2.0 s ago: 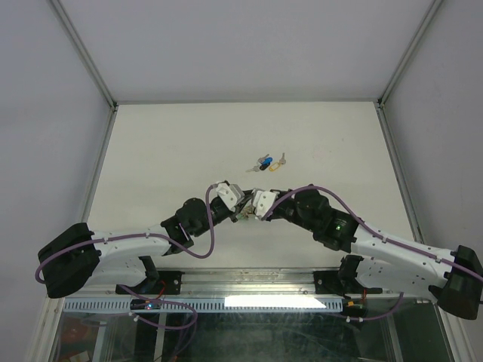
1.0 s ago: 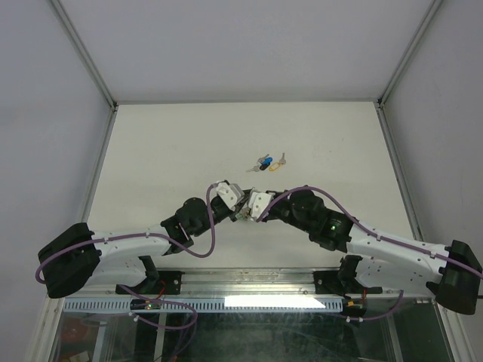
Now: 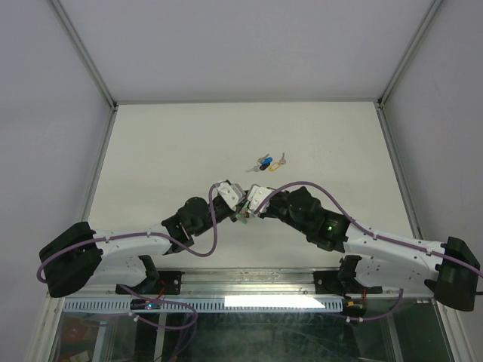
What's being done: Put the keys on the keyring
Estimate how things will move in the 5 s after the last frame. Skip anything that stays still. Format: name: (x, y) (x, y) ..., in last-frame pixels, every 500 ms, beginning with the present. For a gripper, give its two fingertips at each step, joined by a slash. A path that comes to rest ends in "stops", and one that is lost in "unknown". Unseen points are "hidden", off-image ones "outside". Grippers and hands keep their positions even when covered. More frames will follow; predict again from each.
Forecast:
keyring with tagged keys: (244, 208) (245, 207) (248, 206) (249, 206) (250, 206) (250, 207) (251, 208) (256, 212) (263, 223) (260, 220) (259, 217)
robot's left gripper: (253, 193)/(253, 194) (254, 192)/(255, 193) (257, 190)/(257, 191) (257, 190)/(258, 191) (258, 191)/(258, 192) (258, 191)/(258, 192) (259, 191)/(260, 192) (265, 203)/(266, 204) (268, 211)/(268, 212) (262, 206)/(263, 207) (259, 202)/(260, 203)
robot's right gripper: (256, 190)/(256, 190) (257, 188)/(257, 188) (259, 186)/(259, 186) (261, 186)/(261, 186) (262, 185)/(262, 185) (262, 185)/(262, 185) (266, 183)/(266, 183) (270, 176)/(270, 176) (279, 172)/(279, 172) (293, 169)/(298, 167) (275, 179)/(286, 180)

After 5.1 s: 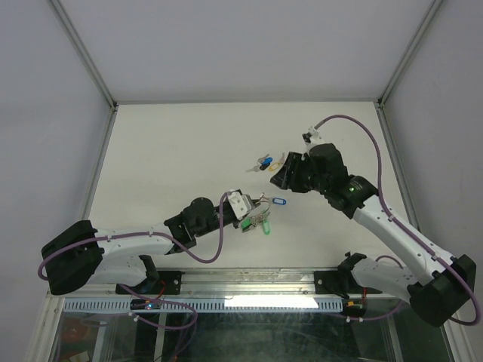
keyring with tagged keys: (258, 216) (258, 214) (257, 214) (255, 212) (249, 212) stops
robot's left gripper: (259, 202)/(260, 203) (259, 203)/(259, 204) (259, 203)/(259, 204) (257, 197)/(261, 205) stops
robot's right gripper: (271, 180)/(282, 181) (260, 188)/(269, 189) (259, 194)/(260, 195) (258, 193)/(258, 193) (250, 194)/(250, 194) (252, 192)/(252, 192) (252, 193)/(252, 193) (253, 194)/(255, 193) (253, 184)/(255, 183) (253, 189)/(256, 188) (251, 193)/(253, 192)

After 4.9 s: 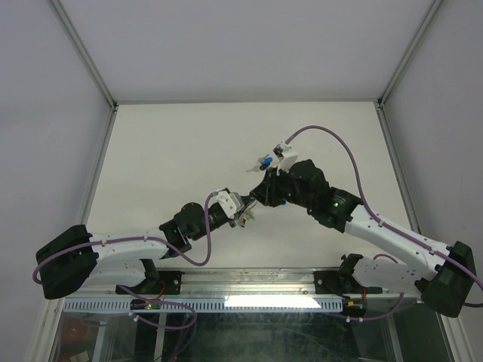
robot's left gripper: (254, 197)/(255, 199) (253, 197)/(254, 199) (252, 197)/(253, 198) (252, 198)/(253, 199) (250, 195)/(251, 197) (249, 194)/(250, 195) (247, 193)/(248, 194) (251, 186)/(252, 187) (240, 194)/(241, 195) stops
robot's right gripper: (251, 193)/(253, 192) (251, 194)/(251, 194) (251, 196)/(251, 196) (251, 196)/(251, 196) (250, 195)/(252, 195) (260, 188)/(265, 187) (282, 195)/(289, 195) (287, 202)/(294, 202) (279, 203)/(286, 203) (275, 205)/(281, 204) (273, 202)/(278, 201)

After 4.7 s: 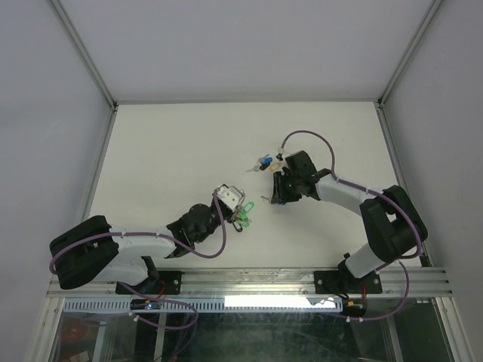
key with blue tag: (274, 200) (274, 200) (274, 200) (273, 194) (266, 203) (256, 211) hidden hidden hidden hidden hidden
robot's right gripper: (272, 201)/(278, 201) (273, 201)/(277, 200) (274, 201)/(275, 201) (277, 188)/(277, 188) (268, 204)/(268, 204) (257, 198)/(257, 198) (254, 197)/(254, 197) (251, 196)/(251, 196) (249, 195)/(249, 195) stops

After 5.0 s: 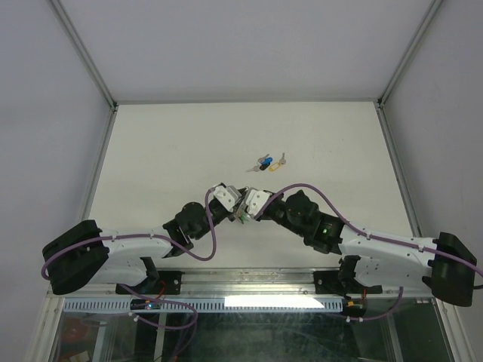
keyring with tagged keys: (241, 206) (241, 206) (241, 206) (241, 206) (243, 205) (244, 205) (245, 207) (250, 215) stops
robot's left gripper: (248, 190)/(249, 191) (248, 190)/(249, 191) (248, 190)/(249, 191) (248, 190)/(248, 191) (247, 190)/(248, 190) (248, 189)/(249, 190) (250, 190)/(251, 191) (256, 199)/(256, 201) stops
robot's right gripper: (249, 191)/(249, 191) (249, 189)/(249, 189) (249, 189)/(249, 189) (249, 188)/(249, 188) (250, 187)/(250, 187) (250, 186)/(250, 186) (252, 183)/(252, 183) (257, 176)/(257, 176) (265, 194)/(273, 184) (259, 210)/(266, 196) (262, 200)/(262, 199)

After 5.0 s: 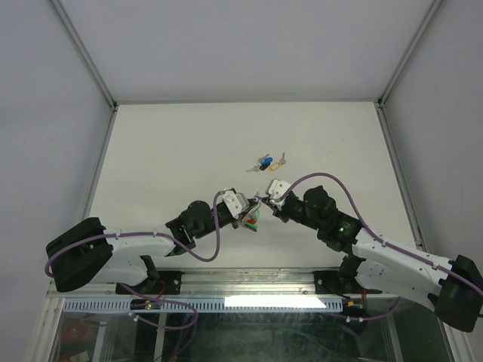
keyring with tagged keys: (251, 213) (251, 213) (250, 212) (251, 208) (253, 207) (253, 209) (252, 211) (252, 211) (251, 210) (250, 205) (250, 200)
key with blue tag: (261, 198) (260, 197) (258, 193) (262, 189) (265, 186) (263, 191) (261, 201) (259, 198) (258, 195) (253, 188) (247, 180)
robot's left gripper: (257, 201)/(257, 202) (257, 201)/(257, 202) (256, 200)/(257, 201) (258, 195)/(258, 196) (259, 194)/(260, 195) (259, 197)/(260, 198) (259, 198)/(260, 199) (259, 198)/(260, 199) (258, 197)/(259, 198) (253, 188)/(254, 189) (253, 181)/(254, 182)
robot's right gripper: (262, 199)/(263, 199) (264, 197)/(264, 197) (260, 194)/(260, 194) (266, 187)/(266, 187) (270, 184)/(270, 184) (265, 188)/(265, 187) (269, 185)/(276, 176) (261, 187)/(269, 184) (267, 195)/(274, 194) (272, 203)/(279, 199) (261, 195)/(267, 190)

